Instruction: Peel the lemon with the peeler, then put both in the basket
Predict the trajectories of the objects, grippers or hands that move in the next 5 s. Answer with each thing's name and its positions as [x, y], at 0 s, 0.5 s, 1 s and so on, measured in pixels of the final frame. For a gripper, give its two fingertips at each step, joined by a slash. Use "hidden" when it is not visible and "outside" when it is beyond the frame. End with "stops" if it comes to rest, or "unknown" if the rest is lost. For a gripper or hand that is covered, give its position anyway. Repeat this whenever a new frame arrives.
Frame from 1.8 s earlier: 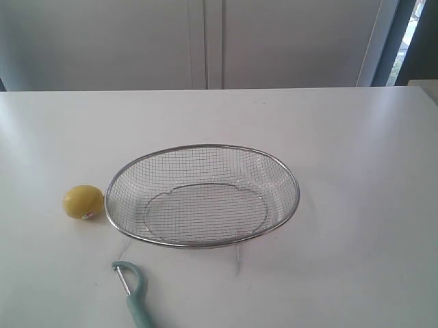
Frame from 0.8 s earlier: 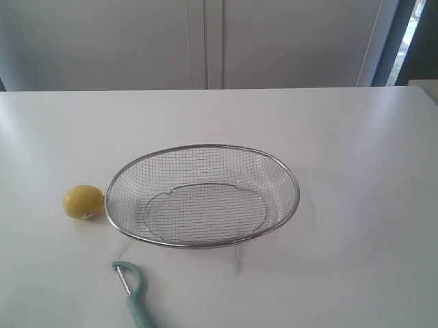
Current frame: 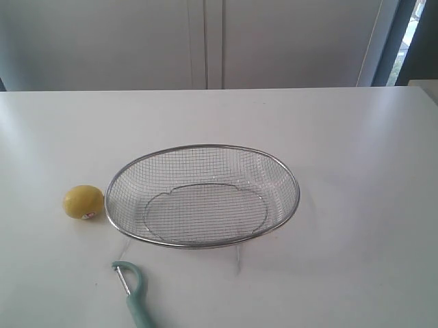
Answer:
robot's right gripper: outside outside outside outside outside outside [391, 217]/[392, 217] [316, 222]/[316, 222] [228, 241]/[228, 241] [167, 291]/[167, 291] [131, 323]/[155, 306]

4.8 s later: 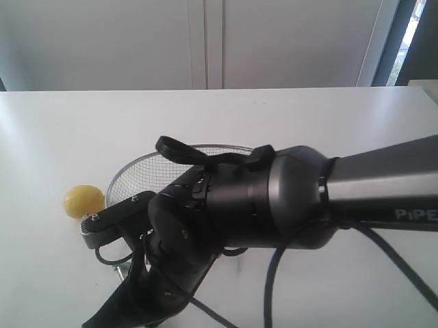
teal peeler: [136, 299] hidden [134, 303] [133, 298] [126, 262] [163, 195] [242, 180] [296, 172] [297, 181] stops
robot's right gripper: [140, 316]/[151, 308] outside/[153, 313] outside/[159, 324] outside/[162, 319] [118, 294]/[138, 279] [160, 220]/[180, 210] [238, 204]/[256, 198] [289, 196]/[307, 192] [289, 204]/[308, 199] stops

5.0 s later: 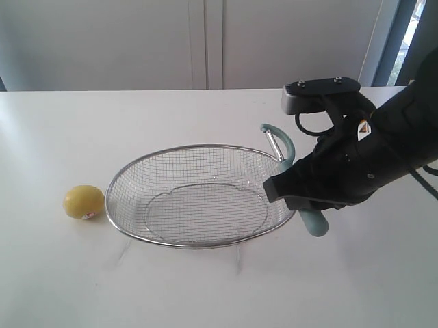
robot's left gripper: outside outside outside outside outside outside outside [24, 188]/[26, 188] [41, 163]/[43, 163] [49, 156]/[51, 157] [73, 149]/[74, 151]

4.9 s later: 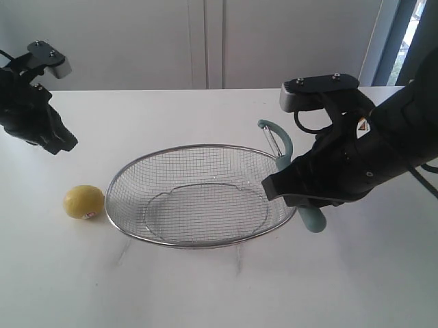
yellow lemon: [83, 202] [83, 202] [83, 202] [85, 201] [81, 181] [70, 168] [60, 143] [58, 130] [68, 130] [106, 128] [134, 125]
robot's left gripper: [73, 145]/[74, 146] [72, 155]/[81, 180] [80, 178]/[84, 211] [83, 193]/[86, 219] [76, 173]/[85, 198] [60, 166]/[74, 187] [47, 146]/[66, 165] [42, 132]/[64, 151] [57, 124]/[78, 143] [102, 125]/[119, 151] [133, 122]/[148, 145]

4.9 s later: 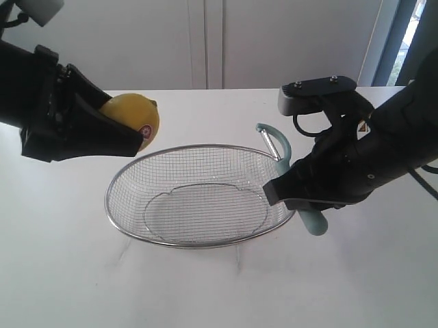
yellow lemon: [129, 123] [153, 132] [156, 138] [157, 137] [164, 141] stops
teal peeler: [292, 179] [285, 193] [243, 206] [227, 204] [220, 208] [216, 196] [212, 184] [207, 172] [210, 172] [203, 191] [194, 201]
robot's left gripper: [126, 120]/[142, 143] [155, 126]/[168, 152] [157, 132]/[171, 157] [158, 131]/[173, 156] [165, 135]/[178, 160] stops
robot's right gripper: [285, 203]/[303, 197] [277, 216]/[295, 212] [236, 230]/[252, 225] [219, 228]/[236, 224] [212, 231]/[229, 227] [192, 223]/[209, 221] [190, 215]/[207, 213] [196, 195]/[213, 194] [201, 184]/[219, 183] [198, 213]/[215, 212] [181, 225]/[199, 223]

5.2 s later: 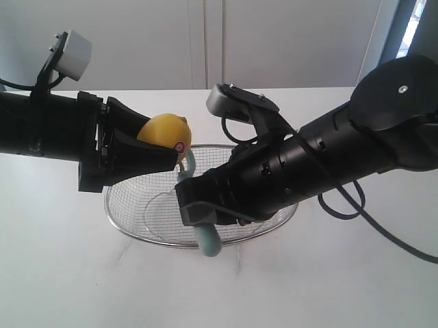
teal peeler: [194, 196] [203, 170] [204, 179] [204, 191] [197, 206] [196, 201] [199, 180] [204, 168] [203, 176] [207, 177] [214, 166]
robot's right gripper: [182, 217]/[200, 215] [190, 197]/[208, 196] [192, 188]/[210, 188] [191, 214]/[210, 213] [183, 234]/[201, 232] [183, 221]/[201, 219] [186, 203]/[204, 202] [194, 184]/[213, 184] [194, 193]/[213, 193] [194, 213]/[212, 212] [202, 194]/[221, 194]

